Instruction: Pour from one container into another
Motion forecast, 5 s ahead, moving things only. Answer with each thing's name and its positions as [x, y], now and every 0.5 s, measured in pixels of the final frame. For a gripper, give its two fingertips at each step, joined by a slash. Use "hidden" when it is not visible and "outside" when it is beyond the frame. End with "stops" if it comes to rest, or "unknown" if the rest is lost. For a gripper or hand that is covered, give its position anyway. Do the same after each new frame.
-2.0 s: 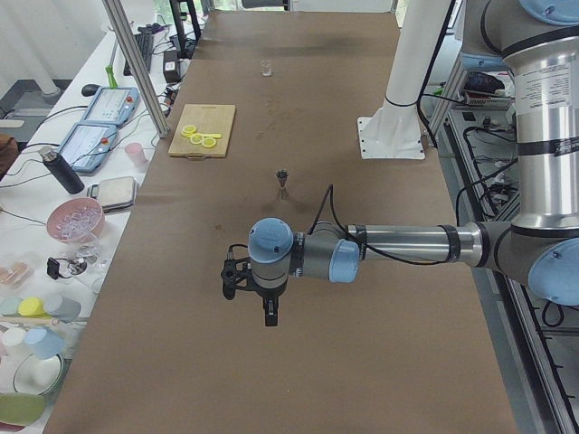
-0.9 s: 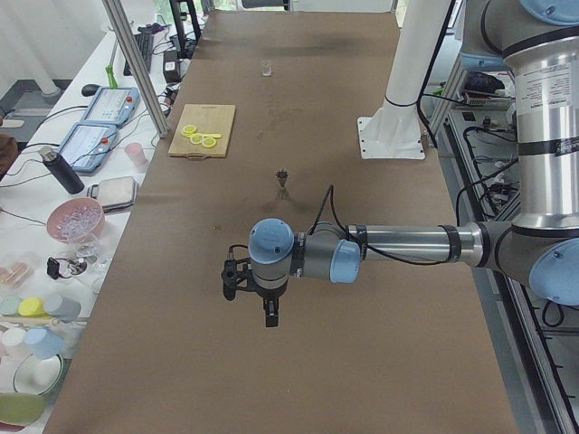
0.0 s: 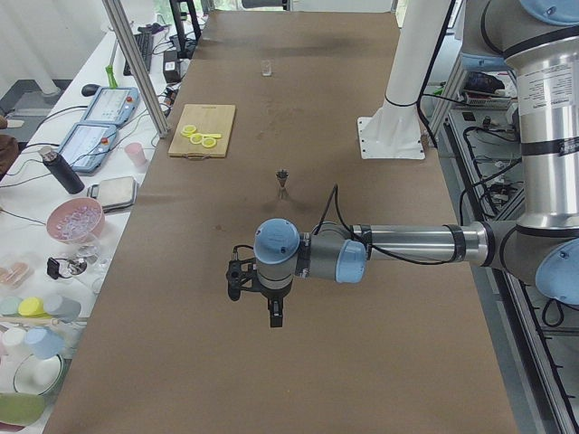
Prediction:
robot's left gripper: [275, 319]/[274, 286] [274, 319]/[273, 287] [275, 319]/[274, 286] [278, 317]/[276, 284] [278, 313]/[276, 280] [275, 295]/[275, 263] [283, 249]/[278, 220] [291, 208]/[283, 182] [294, 184]/[284, 160] [300, 174]/[291, 152] [311, 168]/[303, 147]
robot's right gripper: [286, 12]/[285, 5] [285, 13]/[284, 5] [282, 12]/[281, 4] [276, 14]/[271, 8] [270, 15]/[262, 10] [273, 17]/[261, 13] [276, 16]/[262, 13] [281, 18]/[268, 15] [286, 26]/[273, 22] [287, 37]/[272, 33] [281, 48]/[266, 45]

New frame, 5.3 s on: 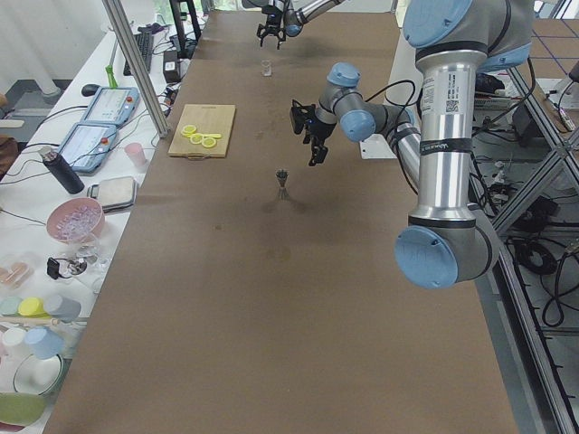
robot's left gripper: [311, 165]/[306, 145] [306, 162]/[304, 142] [300, 164]/[299, 144] [292, 172]/[292, 152] [290, 178]/[289, 157] [291, 183]/[291, 164] [290, 189]/[289, 170] [288, 191]/[287, 173] [285, 196]/[284, 177] [283, 195]/[282, 178] [280, 194]/[279, 180]
robot's right gripper: [278, 52]/[263, 49] [277, 54]/[261, 52] [276, 53]/[260, 51] [278, 52]/[262, 50] [280, 51]/[264, 51] [281, 53]/[265, 52] [282, 58]/[266, 57] [280, 61]/[264, 61] [277, 64]/[261, 63] [275, 68]/[259, 67] [276, 70]/[260, 69]

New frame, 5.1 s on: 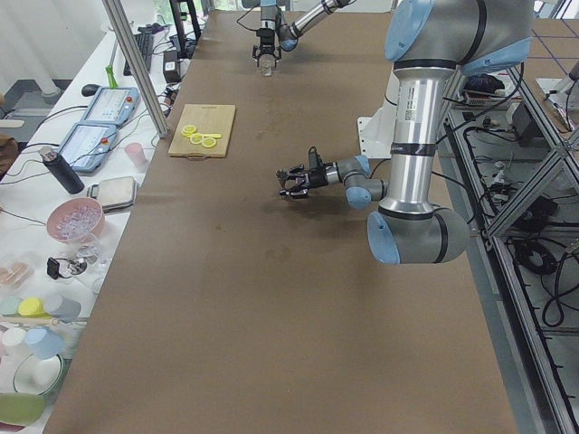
steel jigger: [282, 184] [282, 184] [282, 183] [279, 181] [277, 178] [273, 171] [271, 159] [271, 142] [272, 125] [273, 116] [274, 111]
small clear glass cup: [266, 68] [266, 68] [266, 68] [266, 68] [266, 68] [267, 68] [265, 65] [260, 59] [256, 53] [252, 47] [249, 40]
robot's left gripper: [280, 194]/[279, 181] [278, 191]/[277, 182] [277, 190]/[277, 183] [275, 187]/[275, 183] [274, 183]/[274, 179] [268, 179]/[268, 175] [265, 161]/[265, 157] [265, 132]/[266, 129] [268, 123]/[269, 120] [268, 120]/[269, 118] [269, 116]/[271, 114]
robot's right gripper: [276, 70]/[260, 70] [276, 71]/[260, 71] [276, 73]/[260, 72] [275, 74]/[261, 73] [274, 74]/[262, 74] [273, 75]/[263, 74] [272, 75]/[264, 75] [271, 73]/[262, 73] [263, 64]/[254, 63] [254, 52]/[245, 51] [251, 45]/[242, 44]

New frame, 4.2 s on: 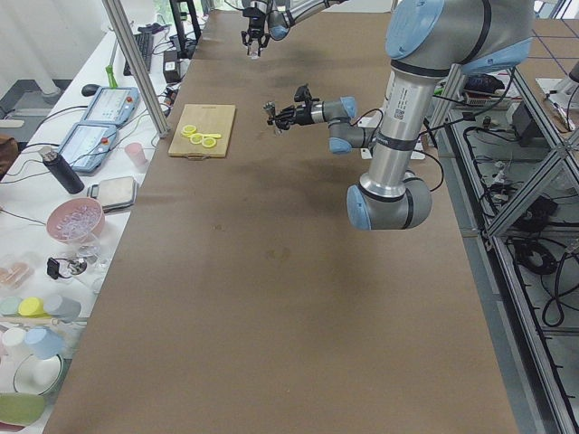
steel jigger: [272, 118] [273, 114] [274, 110] [273, 103] [272, 96] stops
small clear glass cup: [254, 51] [251, 44] [247, 37] [246, 37] [245, 39] [245, 42] [245, 46] [246, 50] [253, 51] [261, 52] [265, 54]
robot's left gripper: [268, 123]/[269, 120] [268, 118]/[270, 116] [269, 114]/[271, 112] [270, 107]/[272, 105] [266, 97]/[269, 96] [266, 94]/[270, 92] [265, 93]/[269, 92] [265, 96]/[268, 94] stops
robot's right gripper: [259, 59]/[250, 58] [253, 49]/[244, 48] [251, 44]/[241, 42] [252, 45]/[242, 43] [250, 48]/[240, 45] [250, 53]/[240, 51] [250, 56]/[239, 54] [251, 61]/[241, 58] [257, 61]/[247, 59] [266, 61]/[256, 58] [271, 62]/[260, 59]

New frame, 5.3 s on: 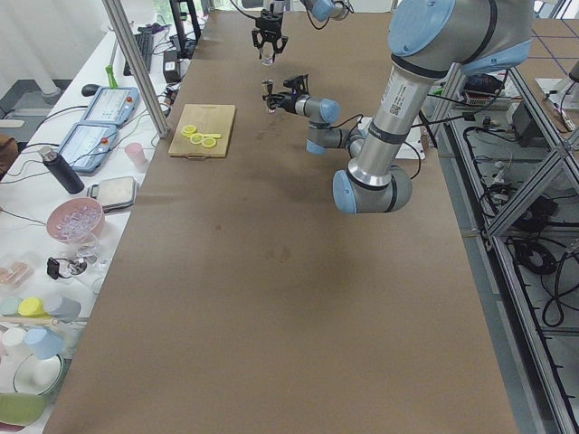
small clear glass cup: [267, 56] [268, 60] [269, 64] [270, 66] [271, 66] [273, 65] [274, 66] stops
robot's right gripper: [273, 64]/[262, 62] [274, 69]/[263, 66] [276, 73]/[265, 71] [277, 73]/[266, 71] [280, 71]/[269, 69] [282, 70]/[271, 68] [281, 74]/[269, 73] [282, 75]/[270, 74] [284, 75]/[273, 74] [285, 73]/[274, 72] [287, 71]/[276, 70]

